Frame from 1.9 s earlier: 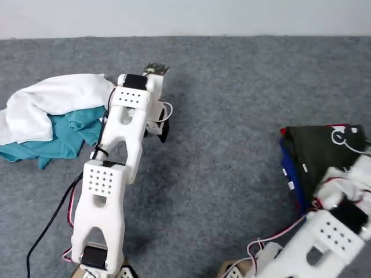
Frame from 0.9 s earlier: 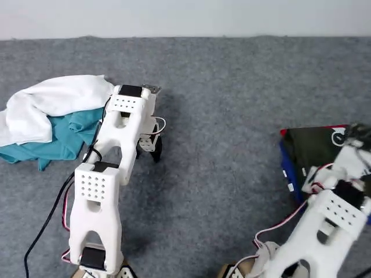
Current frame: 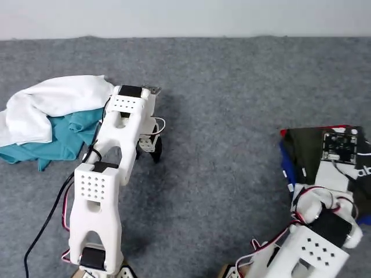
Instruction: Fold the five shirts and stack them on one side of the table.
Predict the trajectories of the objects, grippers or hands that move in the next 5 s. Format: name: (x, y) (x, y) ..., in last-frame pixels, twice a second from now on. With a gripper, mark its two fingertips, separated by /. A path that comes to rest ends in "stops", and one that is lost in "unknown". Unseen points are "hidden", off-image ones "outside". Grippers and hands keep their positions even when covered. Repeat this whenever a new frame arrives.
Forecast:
right gripper: (309, 191)/(326, 194) (321, 203)/(338, 209) (323, 205)/(339, 212) (323, 205)/(339, 212) (323, 205)/(339, 212) (321, 203)/(337, 209) (280, 197)/(296, 195) (234, 205)/(248, 194) (222, 213)/(235, 200) stops

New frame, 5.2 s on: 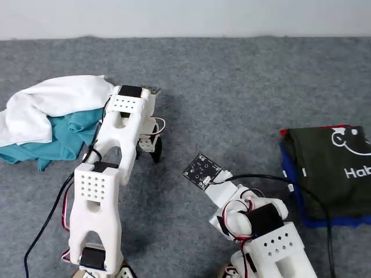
white printed shirt: (53, 104) (53, 104) (53, 104) (53, 104) (53, 104) (53, 104) (53, 104) (53, 104) (54, 105) (58, 95) (65, 79)
teal shirt: (55, 134) (55, 134) (55, 134) (55, 134) (55, 134) (55, 134) (55, 134) (55, 134) (55, 134) (58, 128) (62, 119)
left gripper: (137, 159)/(157, 163) (137, 159)/(157, 163) (137, 159)/(157, 163) (137, 159)/(157, 163) (137, 159)/(157, 163) (125, 152)/(146, 156) (63, 130)/(89, 129) (31, 142)/(56, 136) (41, 145)/(55, 141) (41, 117)/(48, 115) (31, 73)/(37, 71)

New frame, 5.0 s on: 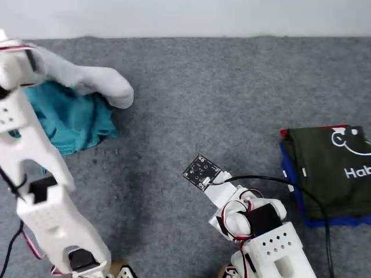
white printed shirt: (65, 79) (102, 111) (140, 143) (167, 169) (150, 168) (147, 168) stops
teal shirt: (62, 119) (63, 127) (63, 136) (64, 142) stops
left gripper: (31, 73)/(37, 71) (75, 84)/(81, 83) (118, 94)/(125, 96) (143, 105)/(150, 107) (93, 115)/(99, 116) (85, 127)/(91, 127) (85, 128)/(91, 128) (87, 132)/(93, 132) (89, 138)/(96, 138) stops
right gripper: (221, 213)/(234, 200) (229, 207)/(243, 195) (236, 201)/(252, 190) (236, 197)/(253, 186) (207, 200)/(222, 186) (185, 219)/(197, 200) (192, 204)/(201, 194) (201, 195)/(211, 186) (200, 196)/(212, 185) (191, 201)/(204, 188) (182, 207)/(194, 193)

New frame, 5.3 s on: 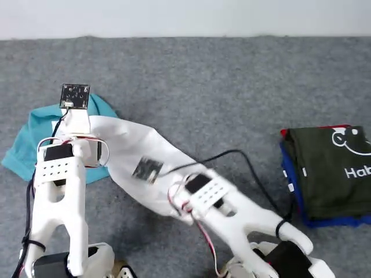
white printed shirt: (148, 164) (150, 159) (151, 164) (160, 170) (169, 160) (170, 160) (170, 160) (170, 159) (170, 159) (172, 161) (174, 168)
left gripper: (90, 140)/(96, 141) (92, 144)/(98, 145) (92, 144)/(98, 145) (92, 144)/(98, 145) (92, 146)/(99, 147) (96, 155)/(102, 156) (97, 160)/(103, 160) stops
right gripper: (177, 210)/(188, 196) (178, 163)/(183, 159) (198, 169)/(205, 163) (219, 156)/(225, 152) (234, 141)/(244, 136) (221, 176)/(238, 165) (211, 192)/(225, 181) (208, 184)/(216, 177) (211, 172)/(217, 167) (216, 169)/(224, 162) (218, 184)/(230, 172)

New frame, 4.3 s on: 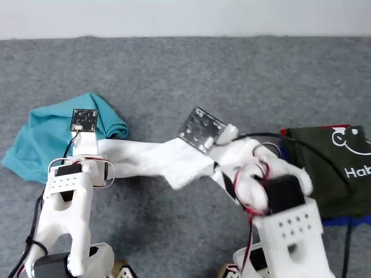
white printed shirt: (170, 159) (173, 165) (173, 170) (177, 172) (189, 172) (185, 180) (178, 186) (176, 186) (176, 186) (176, 185) (176, 180)
left gripper: (97, 160)/(104, 160) (97, 160)/(104, 161) (95, 156)/(101, 157) (92, 152)/(98, 153) (92, 149)/(98, 152) (107, 176)/(119, 191) (144, 207)/(154, 229) (174, 213)/(184, 235) (181, 210)/(189, 233) (178, 217)/(181, 230) (162, 204)/(164, 210)
right gripper: (215, 163)/(222, 159) (217, 178)/(227, 168) (217, 177)/(227, 167) (228, 145)/(237, 139) (253, 129)/(264, 122) (251, 131)/(262, 125) (244, 134)/(254, 127) stops

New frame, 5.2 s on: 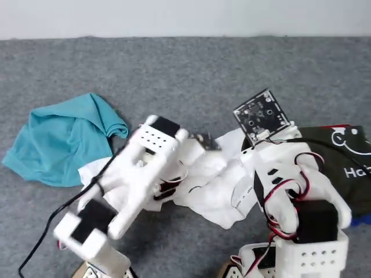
white printed shirt: (177, 178) (186, 174) (196, 171) (200, 183) (201, 192) (206, 174) (207, 153) (192, 145) (180, 138) (179, 146) (179, 155)
left gripper: (153, 193)/(155, 199) (116, 164)/(120, 171) (80, 136)/(85, 143) (48, 128)/(56, 137) (39, 131)/(48, 140) (50, 127)/(58, 136) (70, 126)/(76, 134) (97, 127)/(103, 130) (101, 101)/(107, 103) (98, 112)/(105, 116) (95, 123)/(103, 129)
right gripper: (246, 137)/(255, 131) (284, 149)/(293, 146) (322, 161)/(332, 160) (354, 176)/(361, 175) outside (366, 130)/(370, 126) (352, 104)/(357, 98) (292, 70)/(299, 66) (267, 64)/(275, 60) (261, 96)/(274, 90) (255, 128)/(273, 120)

